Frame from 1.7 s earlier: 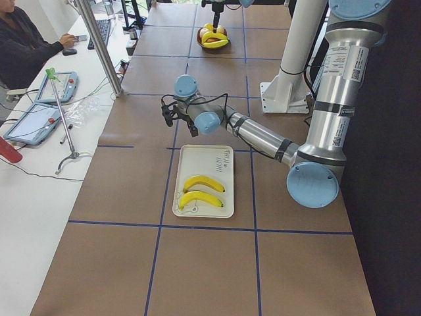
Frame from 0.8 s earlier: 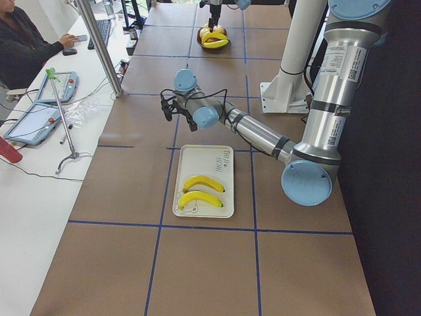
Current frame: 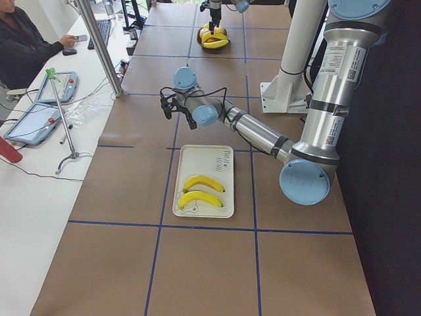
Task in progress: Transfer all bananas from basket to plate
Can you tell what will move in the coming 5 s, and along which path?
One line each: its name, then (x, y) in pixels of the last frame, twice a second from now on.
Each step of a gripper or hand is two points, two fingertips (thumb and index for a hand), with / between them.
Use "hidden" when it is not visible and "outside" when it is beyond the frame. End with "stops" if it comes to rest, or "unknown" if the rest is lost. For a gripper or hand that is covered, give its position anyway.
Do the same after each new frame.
yellow banana: (214, 37) (214, 37) (214, 37) (214, 36) (214, 35) (209, 34) (203, 32) (201, 33) (206, 43) (211, 53) (216, 61)
robot's left gripper: (192, 127)/(186, 110) (192, 126)/(186, 110) (192, 126)/(186, 110) (191, 126)/(186, 109) (191, 126)/(185, 109) (191, 125)/(186, 108) (189, 116)/(184, 99) (192, 96)/(186, 79) (195, 79)/(188, 62) (203, 68)/(196, 52) (204, 67)/(197, 51)
robot's right gripper: (213, 34)/(218, 28) (214, 36)/(220, 29) (215, 38)/(220, 31) (216, 38)/(220, 32) (217, 37)/(219, 34) (211, 29)/(214, 26) (201, 24)/(203, 23) (205, 37)/(205, 35) (214, 51)/(214, 50) (218, 60)/(218, 58) (220, 61)/(219, 60)

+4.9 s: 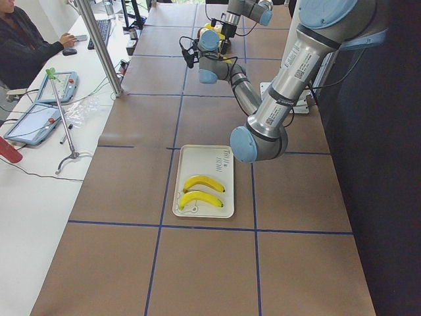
yellow banana: (216, 61) (216, 61) (215, 62) (215, 62) (215, 62) (211, 71) (205, 82) (199, 94) (200, 118) (201, 144) (202, 165)
robot's left gripper: (204, 67)/(196, 51) (208, 66)/(201, 51) (210, 65)/(203, 50) (209, 65)/(203, 52) (208, 61)/(205, 55) (208, 62)/(205, 55) (203, 70)/(200, 63) (192, 93)/(189, 87) (188, 129)/(186, 122) (191, 160)/(190, 154) (193, 167)/(192, 161)
robot's right gripper: (220, 61)/(219, 59) (220, 61)/(220, 60) (220, 61)/(220, 60) (220, 61)/(220, 60) (220, 61)/(220, 59) (222, 58)/(221, 56) (224, 52)/(223, 50) (219, 51)/(219, 47) stops

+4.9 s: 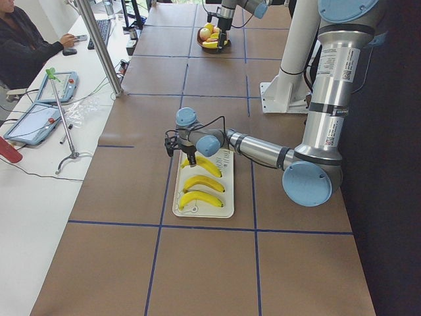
yellow banana: (202, 165) (202, 168) (201, 171) stops
robot's left gripper: (193, 166)/(191, 160) (194, 173)/(192, 163) (194, 167)/(191, 152) (192, 147)/(188, 133) (190, 133)/(186, 118) (193, 128)/(188, 113) (196, 123)/(191, 109) stops
robot's right gripper: (219, 52)/(218, 47) (219, 52)/(219, 47) (219, 52)/(218, 47) (220, 50)/(220, 44) (216, 41)/(217, 34) (215, 44)/(216, 35) (216, 47)/(216, 37) (218, 49)/(217, 39) (218, 49)/(218, 41) stops

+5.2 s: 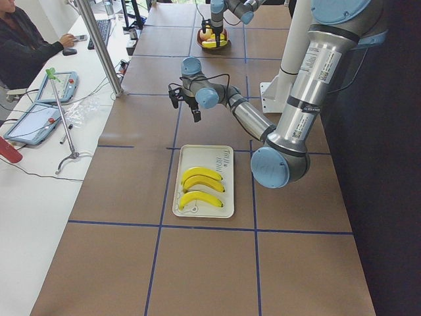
yellow banana: (215, 44) (212, 41) (211, 41) (214, 44) (217, 47) (220, 47) (222, 48) (224, 48) (224, 49) (224, 52) (223, 57)
robot's left gripper: (197, 121)/(191, 108) (196, 120)/(191, 107) (195, 108)/(190, 93) (197, 89)/(191, 73) (200, 77)/(192, 60) (204, 63)/(194, 48) (206, 60)/(197, 45) (210, 61)/(201, 45) (210, 58)/(203, 47) stops
robot's right gripper: (218, 46)/(218, 42) (217, 42)/(216, 38) (213, 43)/(213, 40) (218, 48)/(217, 46) (221, 49)/(220, 49) (222, 48)/(220, 49) (226, 48)/(224, 50) (226, 47)/(224, 49) (226, 48)/(224, 50) (227, 47)/(224, 49) (229, 43)/(224, 47)

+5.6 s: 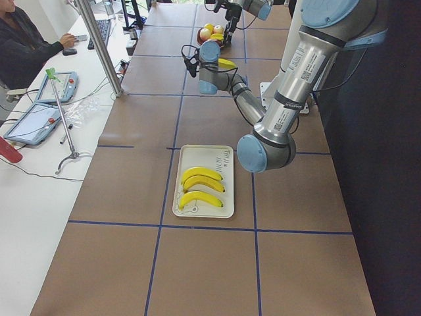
yellow banana: (222, 63) (217, 91) (212, 119) (208, 148) (209, 153) (210, 156) stops
robot's left gripper: (205, 73)/(202, 66) (194, 95)/(191, 88) (189, 126)/(187, 120) (196, 151)/(195, 145) (199, 157)/(198, 148) (199, 152)/(200, 140) (189, 152)/(193, 139) (177, 176)/(184, 159) (174, 205)/(181, 183) (178, 221)/(183, 198) (190, 229)/(194, 205)
robot's right gripper: (227, 41)/(223, 45) (216, 42)/(215, 42) (211, 40)/(210, 36) (211, 40)/(210, 36) (211, 40)/(210, 36) (209, 37)/(208, 32) (206, 22)/(204, 16) (204, 5)/(201, 0) (208, 2)/outside (211, 5)/(210, 0) (211, 5)/(210, 1)

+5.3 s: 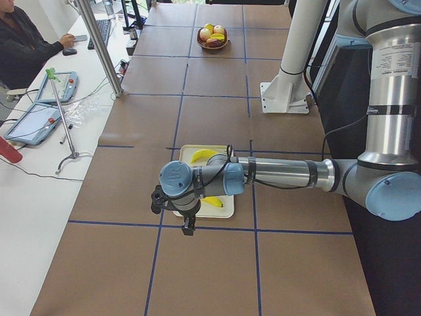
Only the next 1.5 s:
human hand: (70, 36)/(75, 39) (70, 36)/(75, 39) (68, 34)/(72, 37) (60, 29)/(64, 32)

